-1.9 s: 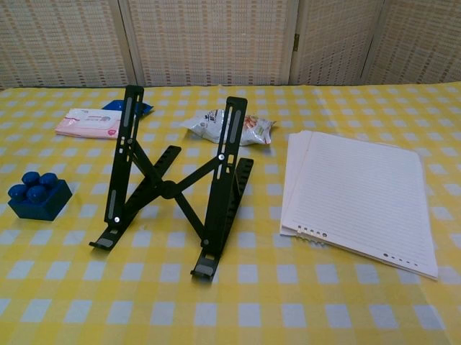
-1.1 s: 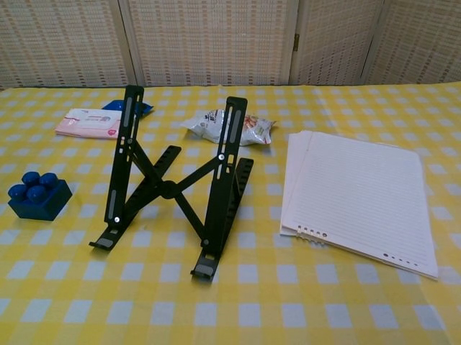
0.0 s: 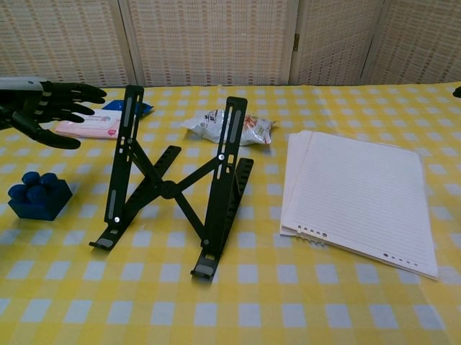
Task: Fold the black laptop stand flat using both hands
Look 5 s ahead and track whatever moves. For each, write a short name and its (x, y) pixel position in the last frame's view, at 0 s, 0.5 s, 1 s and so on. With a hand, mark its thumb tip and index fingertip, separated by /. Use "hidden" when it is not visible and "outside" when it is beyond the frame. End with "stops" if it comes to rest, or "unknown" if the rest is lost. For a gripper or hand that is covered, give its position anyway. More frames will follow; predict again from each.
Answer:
black folding laptop stand: (175, 187) (175, 187) (174, 188) (166, 194) (158, 202) (154, 207) (153, 208) (152, 210) stops
left robot hand: (80, 144)/(107, 94) (121, 116)/(132, 97) (114, 123)/(143, 104) (82, 138)/(143, 114) (68, 155)/(140, 123) (58, 168)/(138, 131) (55, 172)/(135, 135) (56, 174)/(136, 137) (58, 176)/(139, 138) (64, 177)/(143, 139) (67, 180)/(145, 141)
right robot hand: (460, 185)/(453, 93) (460, 188)/(452, 97) (454, 192)/(402, 92) (405, 180)/(353, 92) (363, 198)/(299, 110) (313, 214)/(240, 123) (257, 220)/(189, 132) (240, 229)/(182, 152) (243, 241)/(188, 175) (250, 237)/(207, 190) (250, 233)/(207, 197)

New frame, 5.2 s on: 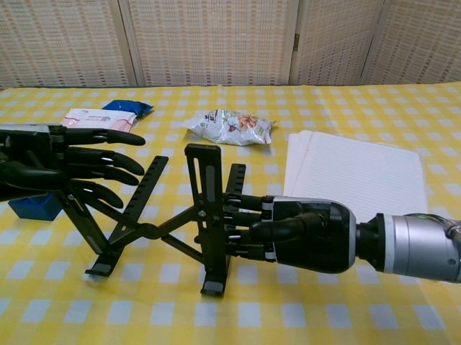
black folding laptop stand: (151, 213) (151, 213) (151, 213) (151, 213) (151, 213) (151, 212) (151, 211) (156, 212) (160, 215) (161, 215) (162, 211)
left robot hand: (68, 180)/(145, 142) (70, 190)/(135, 136) (58, 208)/(117, 137) (74, 232)/(120, 173) (87, 236)/(123, 193) (93, 236)/(126, 200) (94, 237)/(125, 203) (95, 238)/(125, 209) (92, 242)/(128, 214) (78, 232)/(118, 197) (57, 212)/(100, 166)
right robot hand: (249, 231)/(207, 199) (255, 259)/(202, 187) (257, 238)/(194, 158) (267, 218)/(187, 131) (273, 214)/(192, 129) (277, 212)/(198, 131) (280, 213)/(202, 133) (284, 210)/(209, 130) (287, 228)/(220, 141) (259, 230)/(208, 137) (210, 213)/(180, 117)

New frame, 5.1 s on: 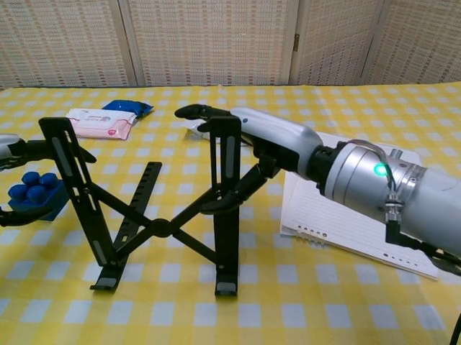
black folding laptop stand: (163, 211) (176, 219) (178, 222) (178, 222) (178, 222) (180, 223) (193, 227) (201, 229) stops
left robot hand: (53, 208)/(97, 160) (47, 182)/(87, 134) (73, 162)/(112, 124) (96, 178)/(131, 132) (115, 188)/(145, 139) (133, 194)/(159, 144) (143, 201)/(170, 149) (150, 205)/(176, 152) (152, 208)/(178, 155) (154, 209)/(180, 160) (157, 210)/(183, 163)
right robot hand: (200, 209)/(174, 114) (244, 151)/(232, 58) (291, 176)/(241, 70) (290, 222)/(226, 126) (276, 229)/(221, 139) (264, 227)/(220, 140) (265, 236)/(224, 150) (264, 243)/(225, 158) (268, 246)/(228, 162) (262, 246)/(221, 163) (253, 246)/(211, 163)

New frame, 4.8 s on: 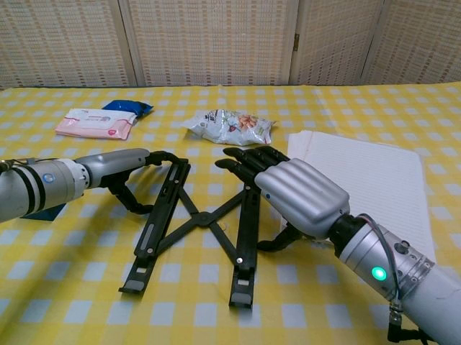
black folding laptop stand: (202, 229) (202, 230) (196, 231) (192, 232) (192, 232) (192, 232) (192, 232) (190, 231) (189, 226) (193, 214) (209, 213)
left robot hand: (155, 208)/(181, 162) (161, 211)/(184, 165) (166, 212)/(192, 166) (158, 206)/(182, 156) (129, 183)/(150, 125) (97, 158)/(114, 99) (88, 160)/(104, 102) (84, 162)/(99, 106) (84, 165)/(100, 109) (86, 165)/(102, 108) (90, 164)/(106, 107)
right robot hand: (256, 246)/(215, 163) (248, 246)/(207, 163) (234, 246)/(193, 163) (230, 241)/(184, 157) (240, 233)/(174, 156) (243, 242)/(150, 200) (231, 253)/(140, 230) (226, 255)/(138, 235) (221, 252)/(140, 232) (221, 243)/(159, 225) (230, 237)/(178, 217)

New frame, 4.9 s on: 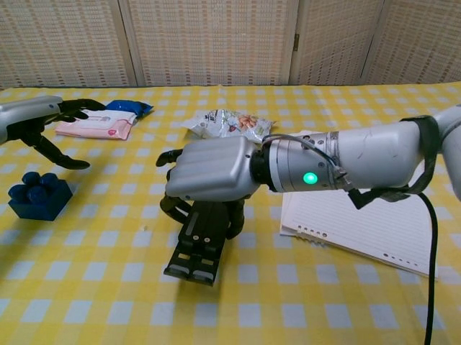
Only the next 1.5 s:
black folding laptop stand: (207, 208) (216, 231) stops
left robot hand: (90, 165)/(106, 108) (89, 161)/(105, 103) (52, 129)/(68, 66) outside
right robot hand: (228, 238)/(185, 221) (238, 234)/(148, 202) (324, 166)/(256, 95) (460, 111)/(419, 30)

